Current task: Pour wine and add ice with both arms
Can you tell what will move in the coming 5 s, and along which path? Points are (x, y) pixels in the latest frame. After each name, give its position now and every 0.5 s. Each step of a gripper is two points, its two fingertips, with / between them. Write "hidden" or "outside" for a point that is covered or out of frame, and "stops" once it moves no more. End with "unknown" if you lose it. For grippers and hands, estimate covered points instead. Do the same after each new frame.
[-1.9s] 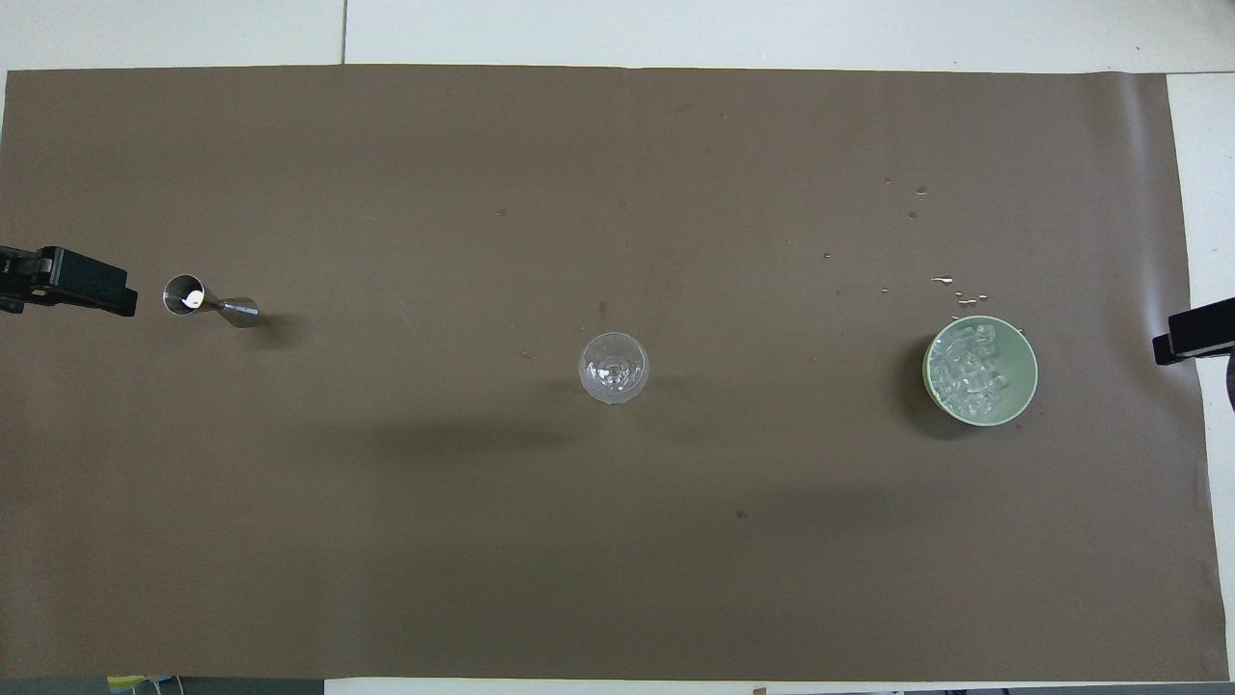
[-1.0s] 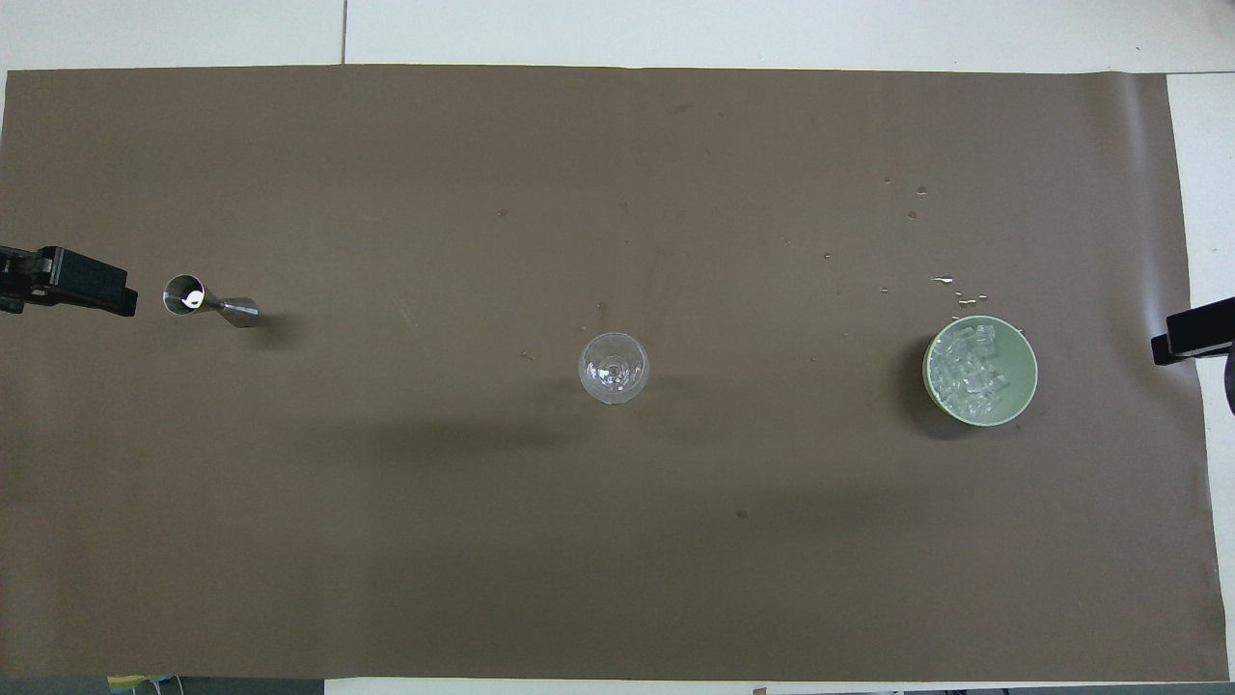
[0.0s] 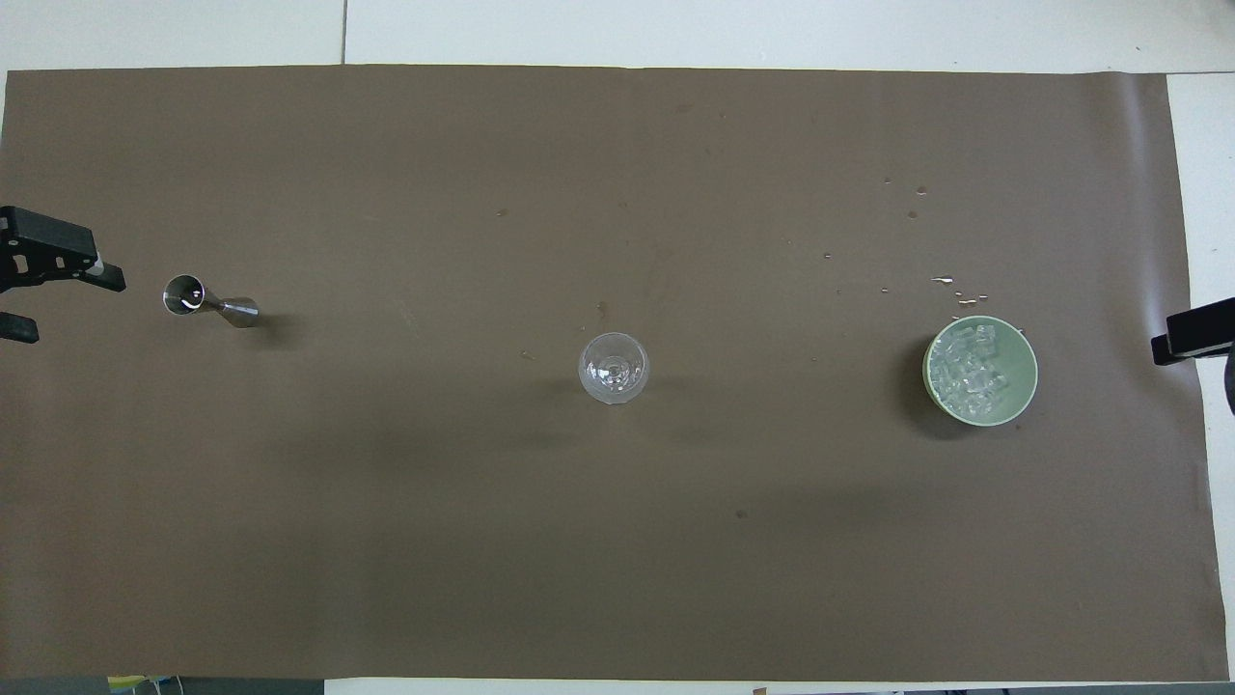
metal jigger: (208, 303) (208, 303) (208, 303) (208, 303) (208, 303) (208, 303) (208, 303) (207, 300) (196, 290) (220, 283) (347, 294)
robot's left gripper: (114, 280)/(34, 330) (96, 219)/(67, 298) (108, 233)/(101, 310) (139, 247)/(147, 314) (164, 270)/(177, 336) (192, 282)/(211, 346) (204, 274)/(226, 333) (219, 288)/(230, 315) (210, 284)/(216, 298) (233, 271)/(237, 290) (370, 289)/(370, 309)
robot's right gripper: outside/(1166, 351) outside/(1166, 351) outside/(1166, 351) outside/(1166, 351) outside/(1166, 351) outside/(1166, 351) outside/(1166, 351) outside/(1166, 351) outside/(1167, 348) outside/(1166, 342) (1223, 333)/(1118, 331)

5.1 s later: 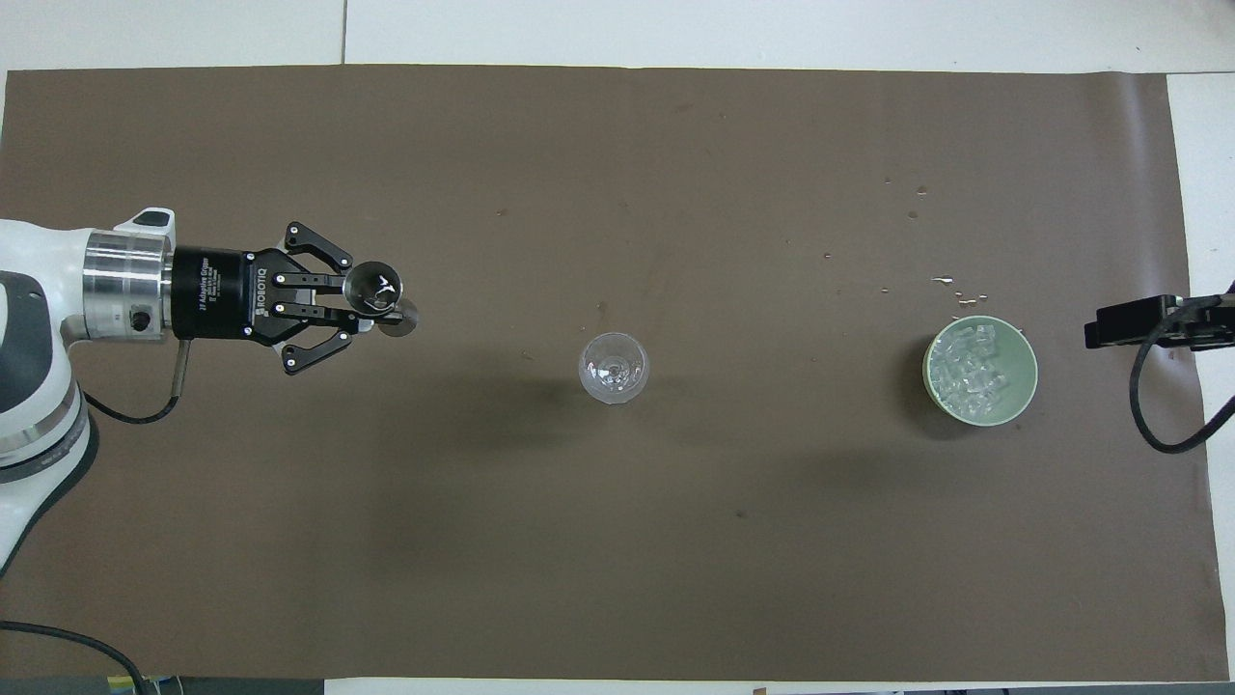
metal jigger: (380, 297) (492, 313) (559, 346) (569, 351) (578, 358) (576, 357) (575, 355) (576, 354) (579, 350) (582, 348) (554, 334)
robot's left gripper: (399, 292)/(399, 312) (495, 313)/(495, 332) (545, 345)/(545, 364) (543, 336)/(542, 355) (555, 348)/(553, 367) (548, 335)/(544, 354) (546, 327)/(540, 345) (547, 324)/(541, 342) (540, 311)/(534, 329) (545, 317)/(538, 335) (550, 331)/(545, 350)
robot's right gripper: (1194, 337)/(1095, 335) (1099, 344)/(1026, 351) (1037, 348)/(987, 354) (1014, 362)/(972, 370) (1005, 376)/(965, 386) (1005, 378)/(967, 387) (1005, 371)/(967, 380) (1001, 373)/(967, 382) (999, 377)/(966, 385) stops

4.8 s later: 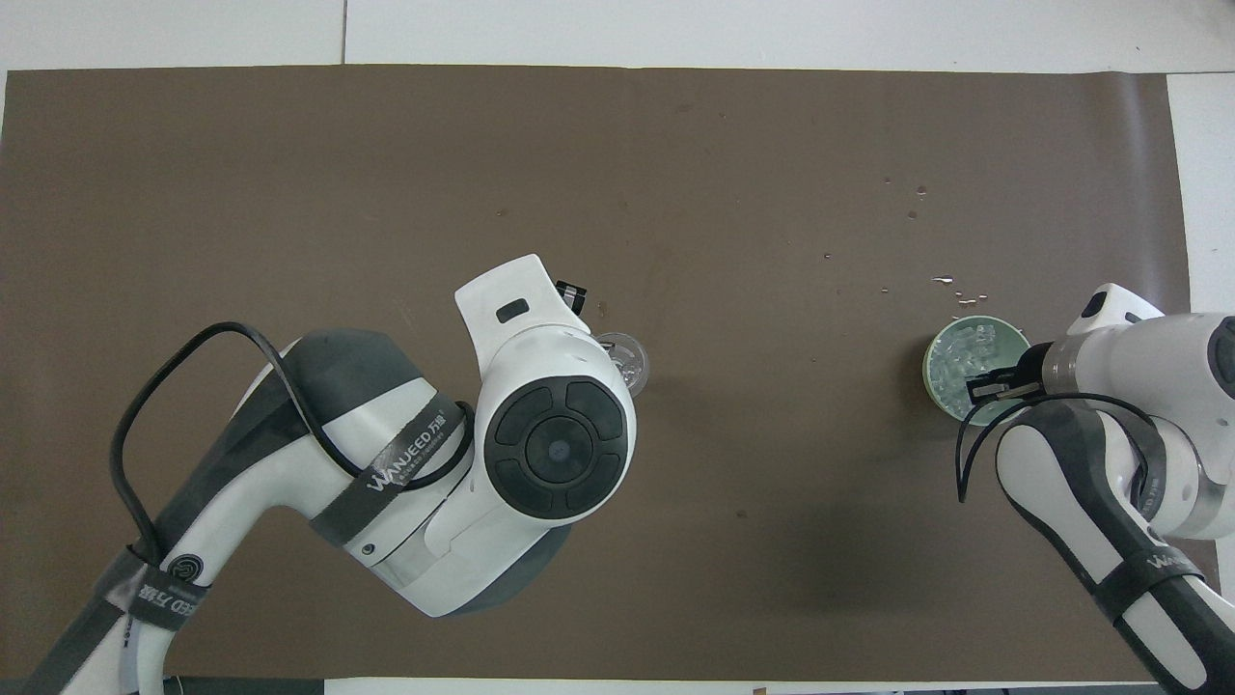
metal jigger: (581, 349) (496, 300) (349, 251) (238, 221) (210, 232) (228, 271) (243, 298) stops
clear ice cube: (967, 390) (967, 390) (974, 369) (953, 327) (805, 323) hidden hidden hidden hidden hidden (616, 371)
robot's left gripper: (549, 330)/(543, 349) (498, 297)/(495, 316) (330, 239)/(331, 259) (245, 217)/(251, 234) (210, 223)/(217, 236) (249, 269)/(257, 282) (252, 290)/(261, 303) (242, 284)/(265, 318) (212, 292)/(243, 356) (163, 284)/(169, 358) (115, 242)/(83, 311)
robot's right gripper: (992, 378)/(971, 384) (989, 379)/(974, 383) (993, 361)/(977, 366) (988, 323)/(969, 328) (865, 313)/(841, 315) (687, 351)/(664, 352) (639, 348)/(618, 348) (632, 357)/(611, 358) (638, 359)/(608, 360) (679, 347)/(587, 350) (897, 275)/(793, 279)

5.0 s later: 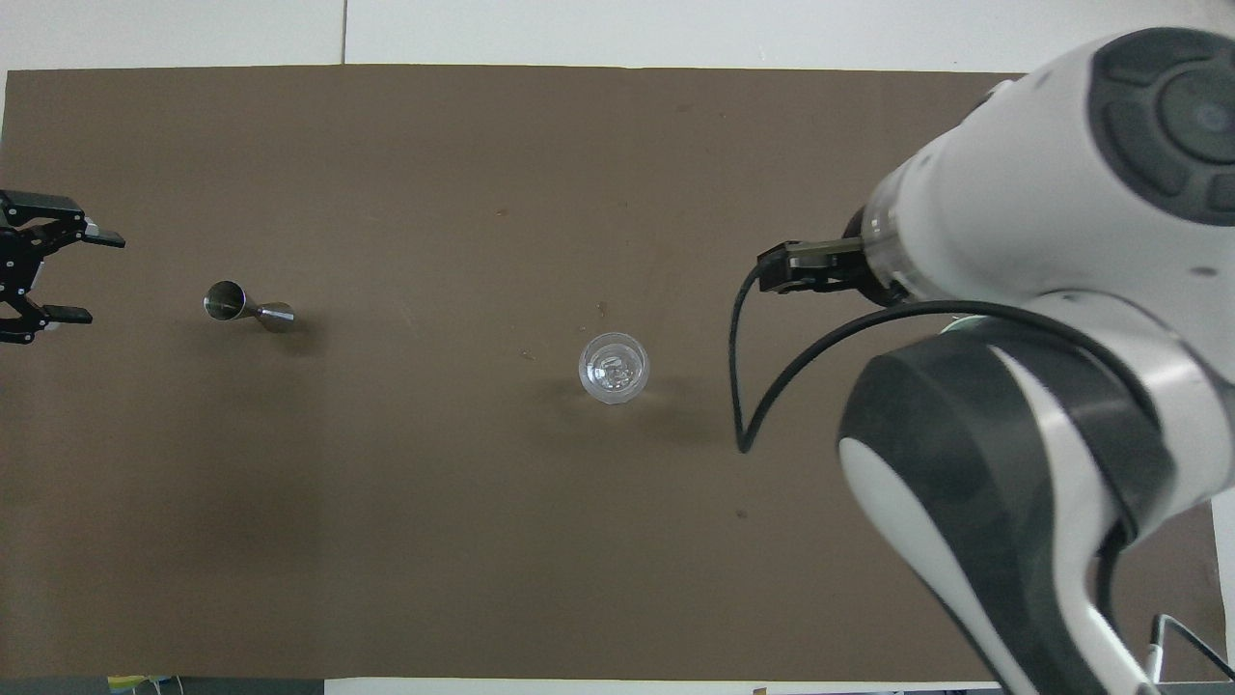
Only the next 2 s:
robot's left gripper: (115, 242)/(86, 313) (133, 237)/(63, 283) (151, 275)/(61, 290) (115, 307)/(10, 313) (123, 313)/(18, 319)
robot's right gripper: (883, 276)/(780, 281) (1106, 282)/(996, 272) outside/(1184, 326) outside/(1200, 358) outside/(1168, 369)

